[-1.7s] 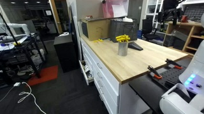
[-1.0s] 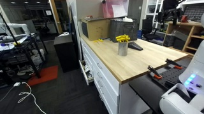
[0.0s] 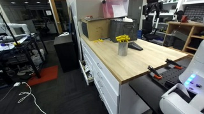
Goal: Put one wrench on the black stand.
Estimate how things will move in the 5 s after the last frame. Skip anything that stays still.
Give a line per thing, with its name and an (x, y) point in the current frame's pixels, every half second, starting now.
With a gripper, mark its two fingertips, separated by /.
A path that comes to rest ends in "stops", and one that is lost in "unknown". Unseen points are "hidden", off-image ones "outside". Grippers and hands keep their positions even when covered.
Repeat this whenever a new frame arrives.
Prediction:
gripper: (157, 18)/(148, 21) (147, 16)/(139, 19) (138, 15)/(134, 19) (132, 17)/(130, 21) (131, 17)/(130, 21) (123, 24)/(123, 27) (119, 31)/(121, 34) (121, 36)/(123, 38) (123, 39)/(124, 41) (124, 40)/(124, 41) (123, 39)/(124, 39)

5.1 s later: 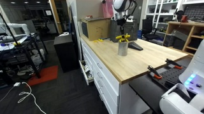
yellow T-handle wrench: (123, 43) (122, 40) (122, 37) (123, 30) (123, 25) (122, 22) (125, 21) (125, 26) (126, 31) (125, 31) (126, 32)
gripper: (123, 38)/(123, 38) (122, 34)/(122, 34) (121, 30)/(121, 31) (125, 25)/(125, 25) (124, 19)/(122, 19) (122, 15)/(120, 16) (124, 14)/(121, 14) (128, 22)/(125, 23) (126, 26)/(124, 26) stops

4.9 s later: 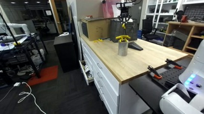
yellow T-handle wrench: (125, 32) (128, 35) (130, 35) (131, 35) stops
gripper: (125, 26)/(123, 26) (128, 29)/(126, 29) (131, 31)/(130, 30) (133, 31)/(131, 30) (134, 31)/(132, 31) (135, 29)/(134, 29) (133, 29)/(132, 29) stops

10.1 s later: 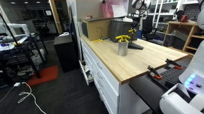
gripper: (133, 32)/(132, 31) (133, 32)/(132, 31) (134, 32)/(133, 31) (133, 33)/(132, 33) (133, 34)/(132, 34) (134, 35)/(132, 34) (138, 35)/(132, 34) (137, 34)/(133, 34) (139, 34)/(132, 33) (141, 34)/(134, 33) (141, 32)/(135, 32)

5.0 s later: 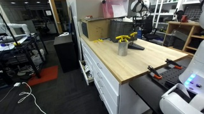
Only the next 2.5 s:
gripper: (141, 32)/(135, 32) (139, 29)/(132, 28) (139, 25)/(131, 24) (139, 23)/(131, 22) (140, 21)/(134, 22) (141, 19)/(136, 20)

